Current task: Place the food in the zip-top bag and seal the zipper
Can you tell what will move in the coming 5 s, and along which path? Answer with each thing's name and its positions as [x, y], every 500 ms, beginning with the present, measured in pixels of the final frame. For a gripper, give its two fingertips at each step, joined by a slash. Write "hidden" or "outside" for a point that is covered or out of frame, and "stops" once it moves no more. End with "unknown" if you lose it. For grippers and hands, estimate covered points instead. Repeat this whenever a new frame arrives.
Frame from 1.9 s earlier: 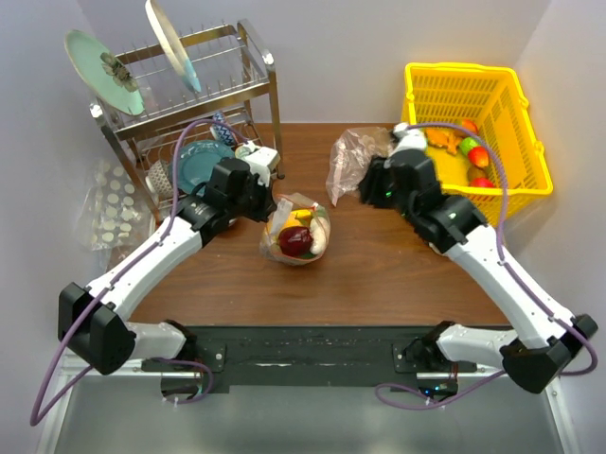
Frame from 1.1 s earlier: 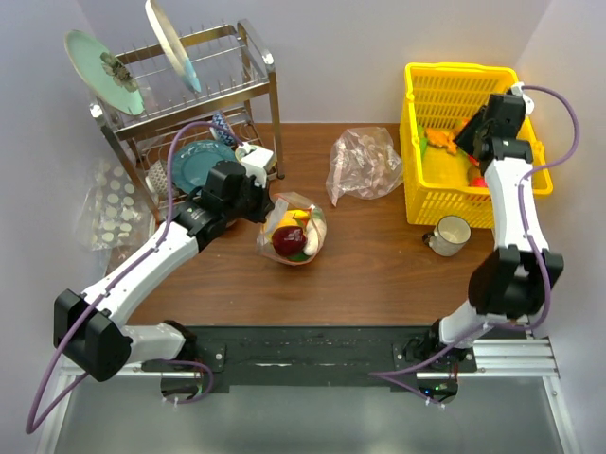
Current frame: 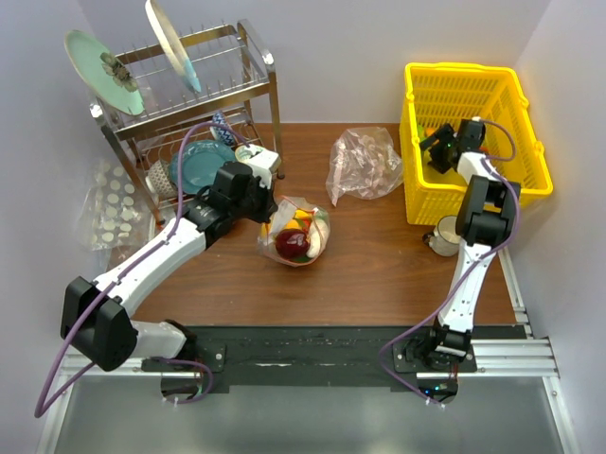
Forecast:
light green toy cucumber: [422, 144] [432, 131] [434, 127] [402, 162] [366, 207] [312, 271] [281, 338] [284, 340] [285, 341] [286, 342] [292, 323]
robot's right gripper: [417, 147]/[428, 161] [417, 147]/[423, 155] [444, 119]/[452, 126] [423, 147]/[433, 150] [366, 217]/[372, 218] [323, 254]/[327, 254] [300, 245]/[308, 246] [291, 314]/[307, 301] [269, 343]/[285, 322] [266, 336]/[280, 317] [268, 320]/[277, 308]

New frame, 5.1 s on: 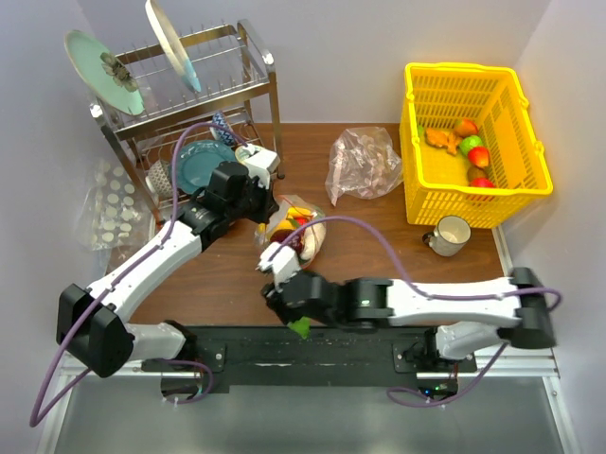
clear zip-top bag with orange zipper: [292, 231] [291, 233] [293, 231] [294, 228] [297, 222] [303, 224] [306, 223] [301, 225] [318, 254] [298, 261] [306, 276]
light green toy cucumber: [294, 316] [294, 238] [299, 213] [304, 193] [313, 200] [320, 209] [329, 216] [324, 214] [325, 234] [311, 240] [316, 257]
dark red toy fruit: [286, 243] [287, 246] [292, 243] [296, 240] [299, 239] [307, 243] [309, 242] [302, 243] [300, 252] [299, 267] [302, 294]
white oblong toy vegetable: [312, 241] [312, 243] [316, 244] [319, 243] [320, 242] hidden hidden [322, 247] [336, 249] [320, 264] [323, 282]
yellow toy bananas: [286, 219] [283, 220] [284, 219] [284, 216] [285, 214] [290, 222] [291, 220] [284, 218] [324, 288] [274, 273] [280, 285]
dark green round toy fruit: hidden hidden hidden hidden hidden hidden hidden hidden [327, 272] [309, 279] [313, 301]
orange-yellow round toy fruit: [284, 228] [282, 229] [287, 224] [292, 219] [296, 217] [302, 221] [307, 219] [301, 217] [304, 241] [295, 254] [304, 276]
robot's left gripper: [278, 206]/[278, 206] [282, 208]/[282, 208] [286, 202]/[286, 202] [298, 192]/[298, 192] [306, 186]/[306, 186] [308, 187]/[308, 187] [308, 186]/[308, 186] [307, 190]/[307, 190] [295, 222]/[295, 222] [300, 235]/[300, 235] [303, 264]/[303, 264]
robot's right gripper: [269, 301]/[279, 289] [286, 235]/[300, 225] [291, 190]/[307, 183] [291, 192]/[307, 185] [302, 191]/[318, 184] [302, 207]/[329, 190] [322, 227]/[337, 221] [326, 248]/[326, 248] [336, 211]/[336, 211] [325, 247]/[325, 247] [330, 260]/[330, 260]

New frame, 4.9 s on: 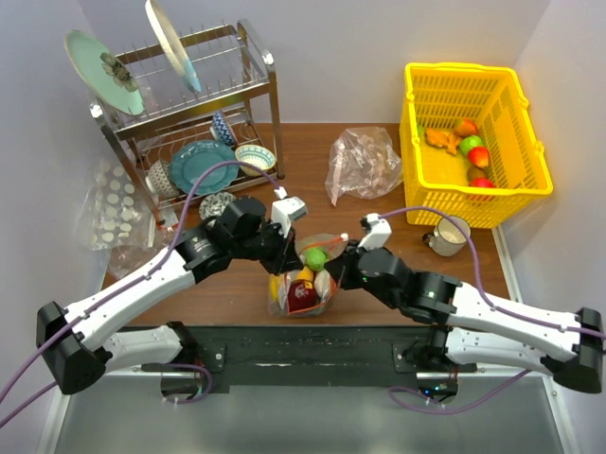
clear zip-top bag with orange zipper: [305, 276] [311, 271] [312, 269] [316, 273] [319, 273] [322, 272] [327, 271] [328, 274] [320, 273] [310, 292] [305, 283]
light green toy cucumber: [315, 258] [321, 250] [326, 247] [327, 249] [328, 249] [330, 249] [333, 250] [335, 252] [330, 249] [332, 272] [322, 260]
dark red toy fruit: [302, 295] [305, 285] [308, 284] [319, 293] [318, 293] [318, 292] [321, 293] [316, 292] [303, 294] [283, 304] [281, 301]
white oblong toy vegetable: [323, 283] [327, 273] [328, 272] hidden hidden hidden [341, 270] [344, 266] [339, 268] [332, 289] [324, 278]
yellow toy bananas: [278, 286] [291, 278] [293, 278] [295, 283] hidden hidden hidden [328, 307] hidden [306, 333] hidden
dark green round toy fruit: [312, 302] [320, 297] [321, 294] hidden hidden hidden [342, 291] [345, 293] [333, 297] [318, 320] [314, 307]
orange-yellow round toy fruit: [303, 277] [310, 268] [310, 269] hidden hidden hidden hidden [323, 273] [316, 274] [303, 288] [299, 281]
robot's left gripper: [303, 266]/[303, 266] [308, 254]/[308, 254] [317, 249]/[327, 261] [327, 262]/[337, 277] [328, 262]/[340, 277] [329, 249]/[343, 266] [333, 256]/[337, 259] [329, 258]/[329, 258] [325, 259]/[325, 259] [309, 274]/[309, 274] [304, 270]/[304, 270]
robot's right gripper: [326, 263]/[326, 263] [327, 251]/[327, 251] [330, 250]/[330, 250] [330, 249]/[330, 249] [332, 248]/[332, 248] [335, 245]/[335, 245] [333, 245]/[333, 245] [338, 236]/[353, 243] [349, 236]/[364, 229] [345, 227]/[359, 217] [340, 188]/[344, 185]

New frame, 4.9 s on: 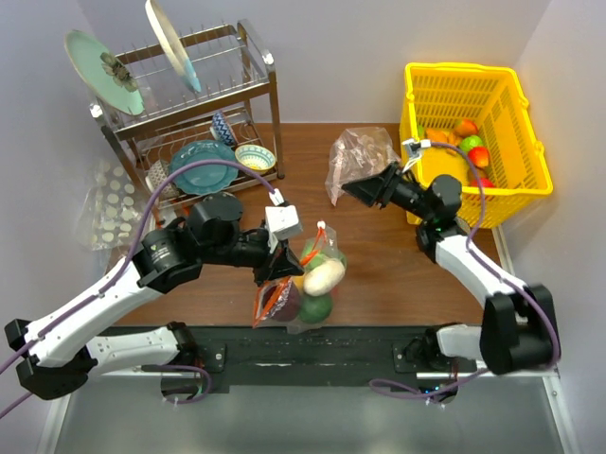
clear zip-top bag with orange zipper: [305, 283] [307, 286] [307, 286] [306, 281] [308, 271] [315, 269] [315, 270] [315, 269] [313, 268] [318, 263] [329, 251]
light green toy cucumber: [322, 259] [327, 265] [329, 265] [330, 260] [333, 254] [341, 253] [342, 253] [342, 253] [339, 253] [343, 248] [353, 237]
dark red toy fruit: [281, 301] [281, 303] [281, 302] [279, 295] [281, 282] [287, 277] [287, 277] [286, 275] [283, 273] [288, 269] [300, 261]
white oblong toy vegetable: [324, 277] [326, 282] [328, 283] [324, 280] [322, 272] [329, 270] [329, 270] [329, 269] [326, 269] [330, 264] [342, 253]
dark green round toy fruit: [314, 306] [314, 312] [315, 313] [310, 306] [309, 293] [317, 288] [317, 288] [316, 287] [312, 286] [316, 281] [327, 272]
orange-yellow round toy fruit: [299, 281] [301, 283] [302, 283] [300, 274] [299, 261] [306, 259] [307, 258] [306, 257] [302, 255] [305, 250] [317, 243]
robot's left gripper: [304, 270]/[304, 270] [306, 271]/[306, 271] [308, 269]/[308, 269] [304, 266]/[304, 266] [290, 254]/[295, 261] [299, 237]/[308, 250] [320, 223]/[327, 232] [326, 228]/[326, 228] [326, 226]/[326, 226] [326, 229]/[326, 229] [316, 230]/[316, 230]
robot's right gripper: [342, 185]/[348, 183] [339, 222]/[333, 210] [333, 234]/[327, 225] [329, 232]/[329, 232] [320, 229]/[320, 229] [322, 234]/[322, 234] [323, 236]/[323, 236] [324, 237]/[325, 234] [323, 240]/[327, 229] [326, 232]/[326, 232] [341, 210]/[341, 210]

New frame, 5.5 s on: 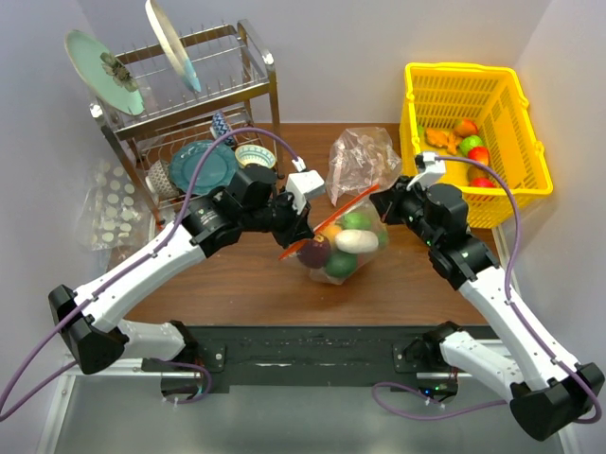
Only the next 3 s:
clear zip-top bag with orange zipper: [341, 239] [357, 232] [354, 230] [322, 223] [310, 234] [316, 264] [315, 263]
light green toy cucumber: [364, 226] [378, 219] [376, 219] [346, 218] [335, 228] [343, 256] [342, 255]
dark red toy fruit: [313, 252] [331, 238] [325, 236] [294, 224] [280, 239] [292, 281] [292, 280]
white oblong toy vegetable: [356, 241] [373, 233] [368, 232] [336, 230] [323, 242] [329, 280] [329, 279]
dark green round toy fruit: [340, 263] [354, 253] [349, 251] [314, 243] [300, 246] hidden hidden
orange-yellow round toy fruit: [329, 235] [348, 225] [343, 222] [315, 215] [304, 226] [313, 253] [313, 252]
robot's left gripper: [313, 234]/[313, 234] [312, 235]/[312, 235] [302, 230]/[302, 230] [270, 200]/[270, 200] [252, 192]/[270, 198] [219, 204]/[253, 217] [217, 215]/[249, 227]
robot's right gripper: [374, 194]/[374, 194] [399, 189]/[399, 189] [392, 189]/[392, 189] [364, 191]/[364, 191] [356, 179]/[382, 180] [382, 201]/[414, 202] [402, 227]/[435, 230]

